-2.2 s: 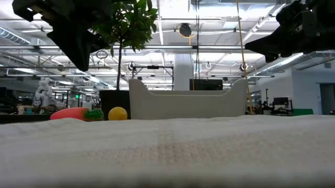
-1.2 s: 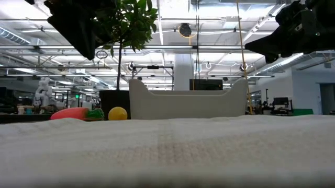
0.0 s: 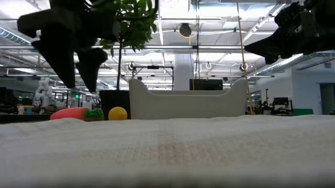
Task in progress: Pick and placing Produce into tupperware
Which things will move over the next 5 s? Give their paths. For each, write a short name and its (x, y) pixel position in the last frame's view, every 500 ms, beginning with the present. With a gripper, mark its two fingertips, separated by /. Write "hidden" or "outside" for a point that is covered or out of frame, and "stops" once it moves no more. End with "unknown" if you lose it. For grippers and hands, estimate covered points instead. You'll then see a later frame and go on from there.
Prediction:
orange toy carrot: (77, 115) (77, 115) (77, 115) (77, 115) (77, 115) (77, 115) (78, 115) (79, 115) (81, 101) (105, 66) (137, 54)
robot's left gripper: (95, 93)/(75, 90) (93, 104)/(68, 103) (97, 107)/(73, 107) (89, 120)/(63, 124) (93, 123)/(71, 128) (92, 124)/(68, 127) (89, 124)/(75, 126) (89, 124)/(76, 126) (91, 106)/(78, 107) (113, 71)/(108, 68) (144, 59)/(143, 54)

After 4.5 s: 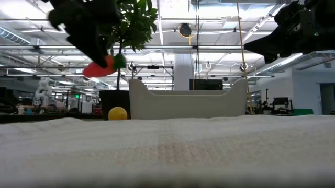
orange toy carrot: (105, 66) (137, 54) (167, 60) (195, 67) (204, 74) (202, 81) (199, 92) hidden hidden hidden hidden
robot's left gripper: (113, 71)/(108, 68) (144, 59)/(143, 54) (172, 61)/(170, 58) (201, 75)/(202, 73) (211, 76)/(213, 73) (202, 92)/(205, 91) (204, 92)/(207, 92) (205, 104)/(207, 107) (206, 112)/(208, 116) (205, 113)/(205, 118) (196, 91)/(195, 96)

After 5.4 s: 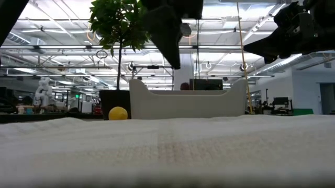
robot's left gripper: (180, 69)/(179, 69) (174, 31)/(174, 31) (163, 24)/(163, 24) (127, 11)/(127, 11) (108, 34)/(108, 34) (100, 43)/(100, 43) (101, 38)/(101, 38) (109, 57)/(109, 57) (109, 56)/(109, 56) (109, 55)/(109, 55) (116, 40)/(115, 40)
robot's right gripper: (244, 48)/(244, 48) (244, 49)/(244, 49) (243, 39)/(243, 39) (247, 32)/(247, 32) (248, 30)/(248, 30) (249, 31)/(249, 31) (250, 33)/(250, 33) stops

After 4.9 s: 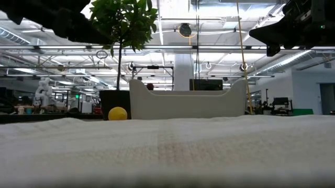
yellow lemon: (118, 115) (118, 115) (118, 115) (118, 115) (118, 115) (118, 115) (118, 115) (116, 115) (114, 115) (115, 115) (118, 84)
robot's left gripper: (113, 43)/(113, 43) (132, 44)/(132, 44) (132, 65)/(129, 67) (132, 68)/(120, 71) (128, 89)/(115, 92) (129, 98)/(111, 104) (130, 103)/(112, 109) (127, 115)/(108, 122) (124, 121)/(108, 127) (123, 121)/(109, 126) (128, 90)/(116, 93)
robot's right gripper: (250, 34)/(250, 34) (250, 34)/(250, 34) (250, 36)/(250, 36) (250, 36)/(250, 36) (250, 37)/(250, 37) (248, 41)/(248, 41) stops

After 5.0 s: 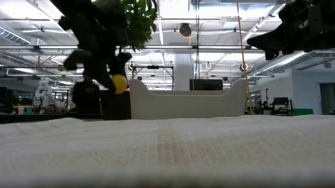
yellow lemon: (118, 84) (110, 45) (103, 43) (106, 41) (109, 39) (118, 33) (141, 24) (171, 43) (181, 75) (182, 83) (178, 81)
robot's left gripper: (128, 90)/(116, 93) (120, 51)/(110, 50) (111, 49)/(100, 43) (118, 48)/(106, 42) (121, 44)/(111, 37) (128, 31)/(119, 24) (152, 30)/(146, 20) (181, 50)/(178, 43) (192, 84)/(191, 80) (188, 89)/(191, 86) (181, 86)/(184, 85)

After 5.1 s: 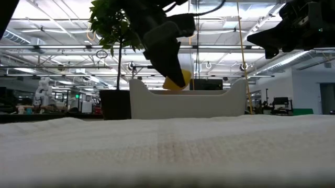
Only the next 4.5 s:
yellow lemon: (177, 80) (180, 96) (181, 99) (182, 100) hidden hidden hidden hidden hidden hidden
robot's left gripper: (182, 87)/(184, 87) (182, 101)/(185, 104) (181, 105)/(184, 105) (182, 105)/(186, 105) (181, 106)/(184, 106) (177, 111)/(180, 111) (176, 113)/(178, 113) (178, 113)/(179, 112) stops

